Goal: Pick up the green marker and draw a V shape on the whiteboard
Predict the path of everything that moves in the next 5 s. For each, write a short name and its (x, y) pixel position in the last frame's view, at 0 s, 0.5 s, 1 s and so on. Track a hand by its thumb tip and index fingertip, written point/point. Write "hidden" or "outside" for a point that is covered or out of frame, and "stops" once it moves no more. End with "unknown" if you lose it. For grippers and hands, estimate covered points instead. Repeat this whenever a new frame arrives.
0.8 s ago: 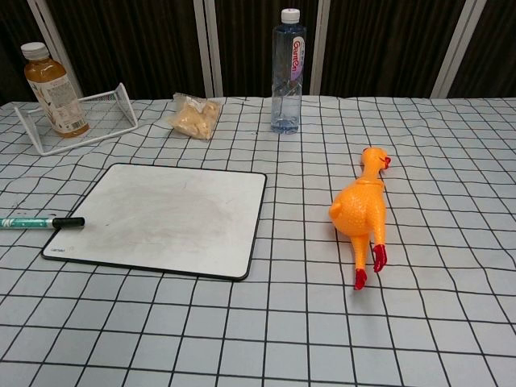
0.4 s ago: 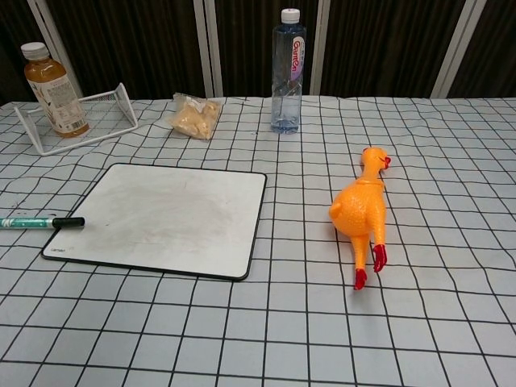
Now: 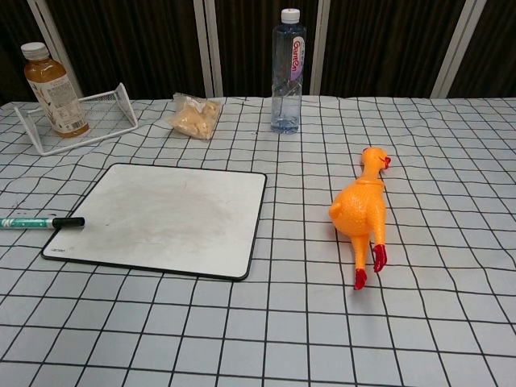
green marker with black cap: (38, 223) (38, 223) (38, 223) (38, 223) (38, 223) (71, 181) (127, 150) (187, 158) (207, 165) (211, 174) (196, 175)
left robot hand: outside outside (11, 223)/(16, 206) (26, 226)/(34, 210) (38, 229)/(42, 216) (71, 189)/(71, 175) (128, 158)/(126, 143) (190, 163)/(188, 149) (210, 170)/(207, 157) (214, 180)/(212, 165) (200, 182)/(199, 168)

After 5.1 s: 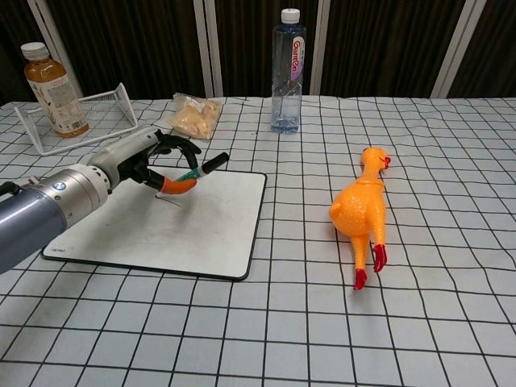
green marker with black cap: (193, 175) (187, 140) (200, 134) (228, 162) (220, 172) (193, 181) (139, 176) (80, 108) (31, 126) (18, 180) (45, 228)
left robot hand: (196, 181)/(195, 168) (190, 146)/(187, 132) (205, 139)/(200, 126) (233, 167)/(229, 154) (225, 175)/(220, 163) (198, 185)/(194, 173) (144, 181)/(141, 168) (84, 117)/(77, 98) (31, 138)/(29, 119) (14, 189)/(19, 172) (22, 220)/(25, 201)

